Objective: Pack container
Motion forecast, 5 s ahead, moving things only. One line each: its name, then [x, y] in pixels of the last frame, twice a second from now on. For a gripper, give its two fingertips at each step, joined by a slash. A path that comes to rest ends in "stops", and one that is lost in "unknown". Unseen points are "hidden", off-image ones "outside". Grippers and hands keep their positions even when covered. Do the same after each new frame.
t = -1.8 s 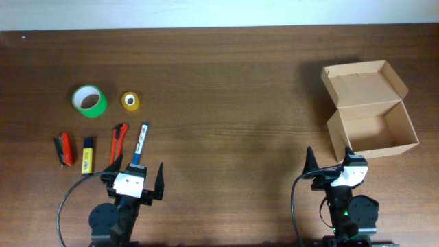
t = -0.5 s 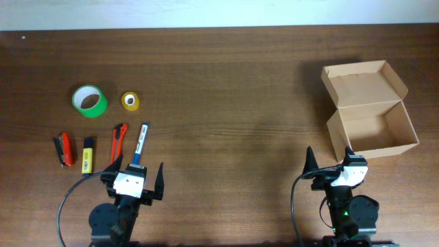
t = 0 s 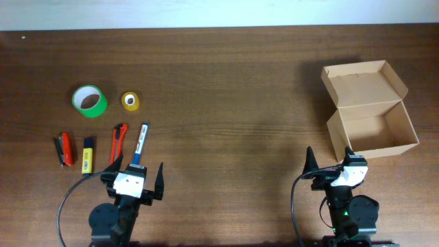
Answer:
open cardboard box: [370, 111] [370, 111] [370, 111] [370, 111] [370, 111] [370, 111] [370, 111] [370, 111] [370, 111] [370, 111] [374, 103]
robot's left gripper: [122, 155]/[158, 162] [122, 155]/[158, 162] [122, 155]/[158, 162] [117, 150]/[155, 156] [92, 117]/[136, 119] [59, 35]/[105, 43] [36, 44]/[79, 47] [41, 51]/[83, 54] [53, 64]/[90, 64] stops
robot's right gripper: [310, 148]/[345, 148] [310, 148]/[345, 148] [310, 148]/[345, 148] [313, 147]/[348, 147] [319, 149]/[355, 154] [347, 85]/[396, 87] [345, 98]/[378, 102] [333, 111]/[354, 113] [339, 118]/[360, 118] [333, 132]/[352, 132] [341, 137]/[341, 137]

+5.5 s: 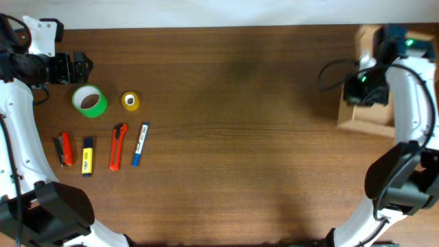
open cardboard box: [386, 82] [356, 58] [291, 53] [236, 49] [239, 61] [241, 79] [239, 95] [233, 100] [228, 105] stops
robot's left gripper: [54, 65]/[90, 65] [59, 58]/[95, 60] [62, 57]/[98, 60] [84, 56]/[119, 61] [94, 63]/[127, 68] [95, 63]/[128, 69] [94, 62]/[128, 68] [94, 62]/[128, 68] [94, 62]/[128, 68] [96, 64]/[129, 69] [101, 64]/[133, 69]
robot's right gripper: [350, 100]/[351, 100] [311, 63]/[311, 63] [241, 79]/[241, 79] [196, 91]/[196, 91] [206, 98]/[206, 98] [205, 120]/[205, 120] [201, 121]/[201, 121] [198, 131]/[198, 131] [187, 125]/[202, 125] [182, 97]/[202, 95] [292, 35]/[300, 36]

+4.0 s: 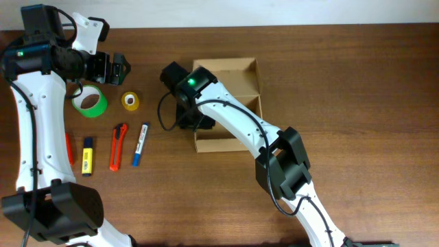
robot's left gripper: [94, 62]/[128, 68] [96, 64]/[129, 69] [101, 64]/[133, 69] [75, 73]/[110, 76] [58, 90]/[96, 92] [80, 110]/[105, 112] [77, 98]/[102, 103] [81, 95]/[105, 101] [95, 102]/[116, 109] [104, 105]/[116, 109] [105, 107]/[107, 107]
robot's right gripper: [187, 125]/[202, 125] [182, 97]/[202, 95] [292, 35]/[300, 36] [397, 76]/[410, 85] [412, 86]/outside stops

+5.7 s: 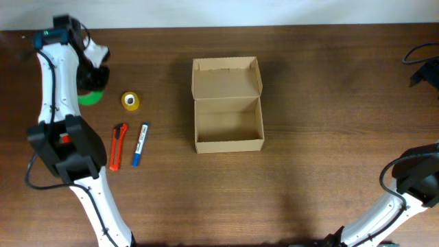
green tape roll: [87, 89] hidden hidden [227, 106] [226, 104] [230, 112] [229, 119] [231, 123] [233, 125] [236, 125] [238, 126]
robot's left gripper: [100, 88]/[101, 89] [157, 49]/[157, 49] [249, 82]/[249, 82] [234, 113]/[234, 114] [232, 109]/[232, 109] [236, 117]/[237, 118] [234, 128]/[234, 128] [239, 133]/[239, 134] [241, 132]/[241, 132] stops

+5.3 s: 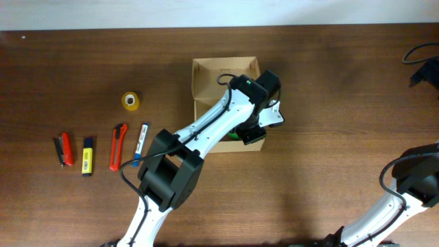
robot's left gripper: [248, 137]/[248, 137] [245, 132]/[249, 140] [243, 128]/[245, 132] [236, 106]/[236, 106] [123, 65]/[152, 76] [80, 114]/[109, 113] [87, 97]/[116, 101] [128, 86]/[150, 95] [129, 85]/[149, 94] [127, 91]/[147, 99] [132, 103]/[152, 109]

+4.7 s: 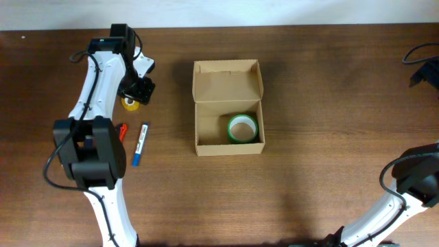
small yellow tape roll: [130, 101] [130, 101] [130, 101] [130, 101] [130, 101] [134, 104] [133, 97] hidden [215, 52] hidden hidden
robot's left gripper: [128, 95]/[148, 102] [133, 102]/[152, 108] [131, 99]/[150, 105] [131, 99]/[150, 105] [132, 101]/[151, 107] [136, 105]/[150, 109] [142, 104]/[143, 104] [134, 53]/[135, 53] [231, 73]/[231, 74] [241, 103]/[241, 104] [230, 111]/[230, 112]

